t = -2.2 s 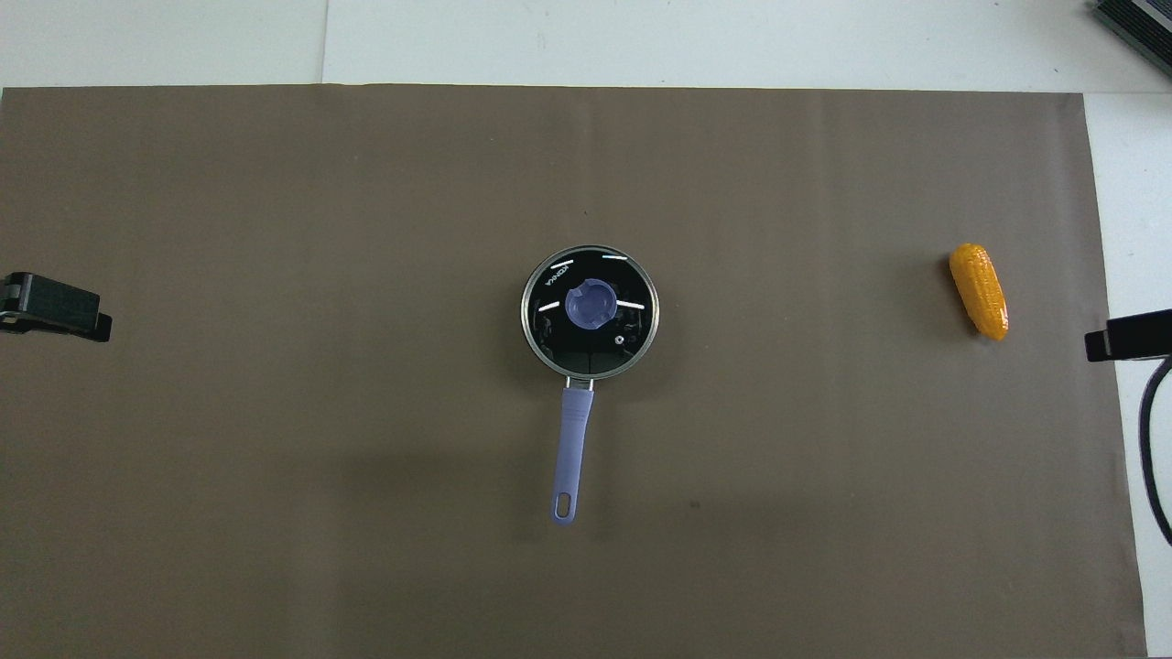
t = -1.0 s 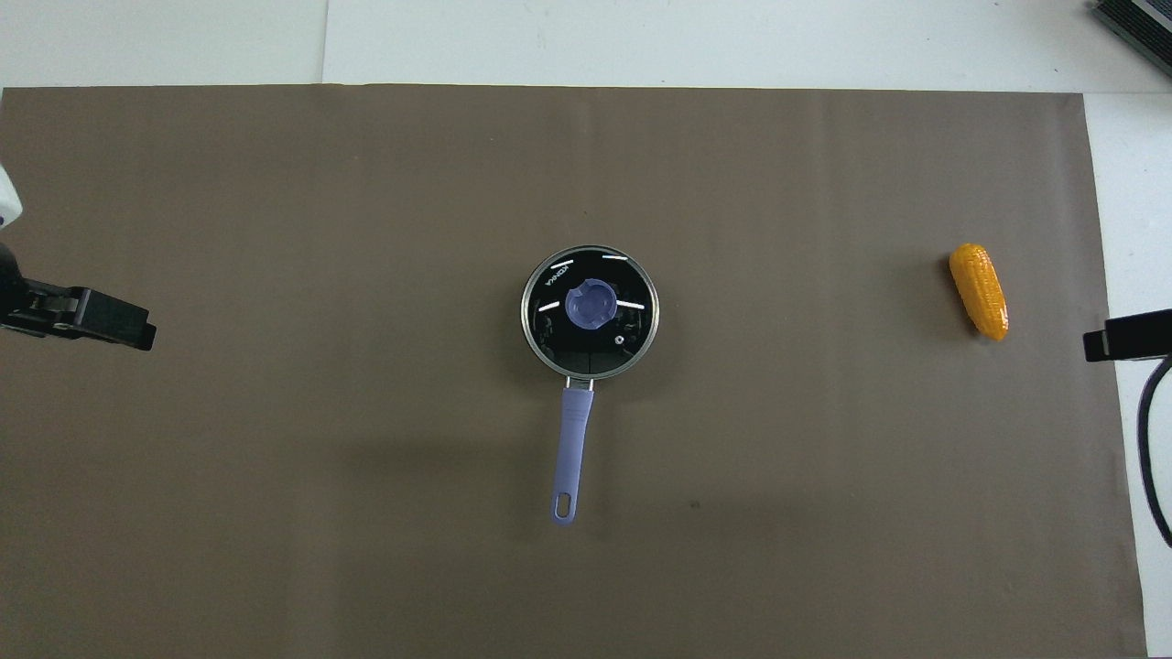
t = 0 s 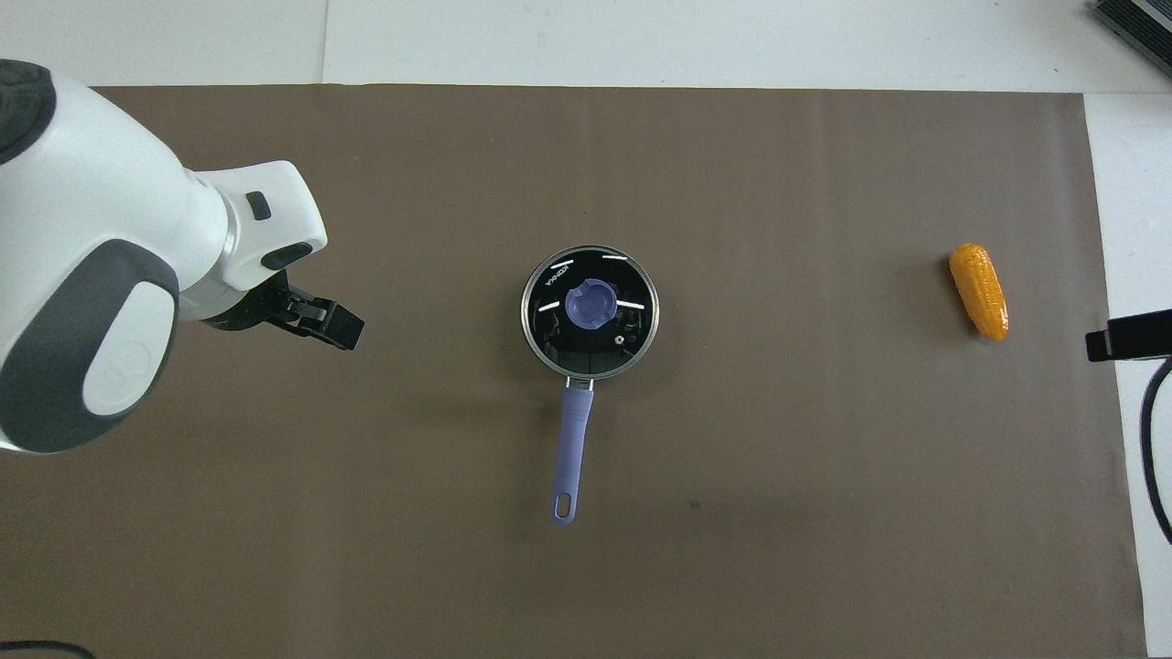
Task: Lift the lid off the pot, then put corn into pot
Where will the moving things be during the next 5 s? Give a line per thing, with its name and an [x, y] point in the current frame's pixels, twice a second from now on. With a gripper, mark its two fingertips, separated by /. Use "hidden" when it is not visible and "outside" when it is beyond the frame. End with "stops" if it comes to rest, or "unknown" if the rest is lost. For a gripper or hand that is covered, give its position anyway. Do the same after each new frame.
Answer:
glass lid with blue knob: [590, 311] [590, 311] [590, 311] [590, 311] [590, 311] [590, 311] [590, 311] [589, 310] [566, 295] [477, 256] [366, 246]
yellow corn cob: [978, 291] [978, 291] [978, 291] [978, 291] [978, 291] [978, 291] [978, 290] [974, 275] [927, 243] [825, 242] [727, 271]
robot's left gripper: [340, 336]/[257, 309] [441, 325]/[362, 307] [504, 324]/[429, 314] [578, 317]/[501, 314] [603, 294]/[530, 295] [620, 297]/[549, 299] [623, 304]/[554, 305] [611, 307]/[563, 307] [598, 294]/[548, 296] [495, 240]/[441, 241] [360, 238]/[307, 229]
robot's right gripper: outside/[1098, 347] outside/[1075, 326] [1075, 266]/[991, 267] [1027, 233]/[956, 244] [1008, 266]/[950, 282] [996, 271]/[940, 290] [974, 275]/[951, 284] [967, 241]/[942, 249] [902, 218]/[874, 223] [817, 226]/[788, 227] [743, 259]/[712, 259]

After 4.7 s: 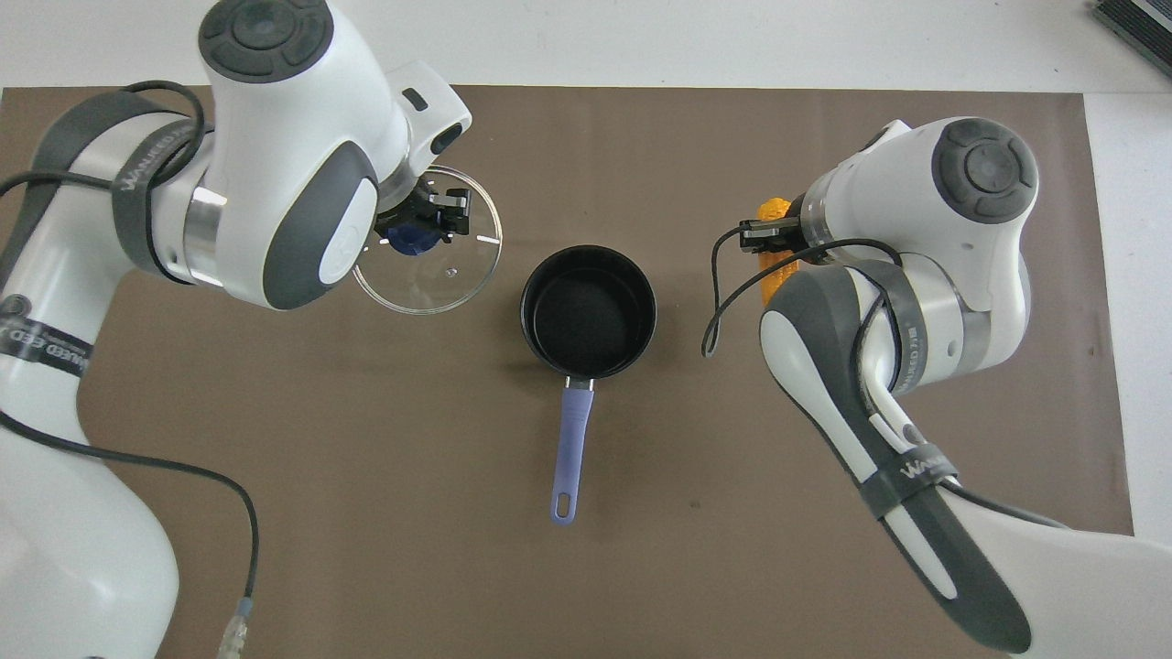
glass lid with blue knob: [427, 240] [321, 250] [230, 278] [188, 299] [184, 322] [196, 347] [201, 355] stops
yellow corn cob: [782, 253] [686, 285] [612, 307] [585, 315] hidden hidden hidden hidden [584, 322] stops
robot's left gripper: [434, 233]/[380, 229] [313, 245]/[261, 235] [224, 274]/[175, 260] [180, 307]/[132, 292] [190, 334]/[145, 321] [206, 357]/[164, 345] [209, 352]/[145, 334] [208, 318]/[141, 301] [214, 290]/[136, 281] [154, 287]/[66, 281] [115, 314]/[18, 314]
robot's right gripper: [782, 245]/[753, 245] [689, 265]/[658, 264] [610, 277]/[582, 276] [598, 282]/[570, 281] [598, 302]/[571, 301] [598, 305]/[572, 305] [601, 308]/[573, 308] [615, 299]/[551, 300] [655, 252]/[581, 249] [827, 200]/[742, 203] [933, 255]/[836, 262]

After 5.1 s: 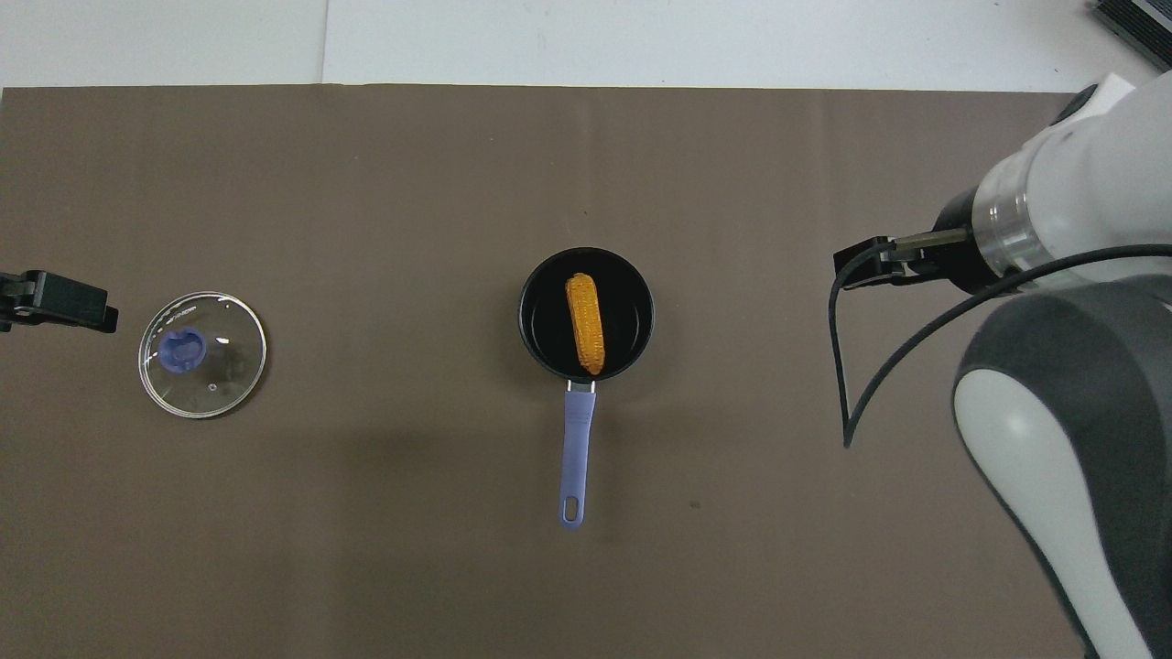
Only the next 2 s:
robot's left gripper: [108, 318]/[9, 318] [95, 331]/outside [84, 339]/outside [88, 332]/outside [88, 331]/outside
robot's right gripper: [943, 264]/[846, 272] [1034, 284]/[938, 286] [1160, 290]/[1054, 288] [1165, 314]/[1056, 317] [1164, 342]/[1059, 355]

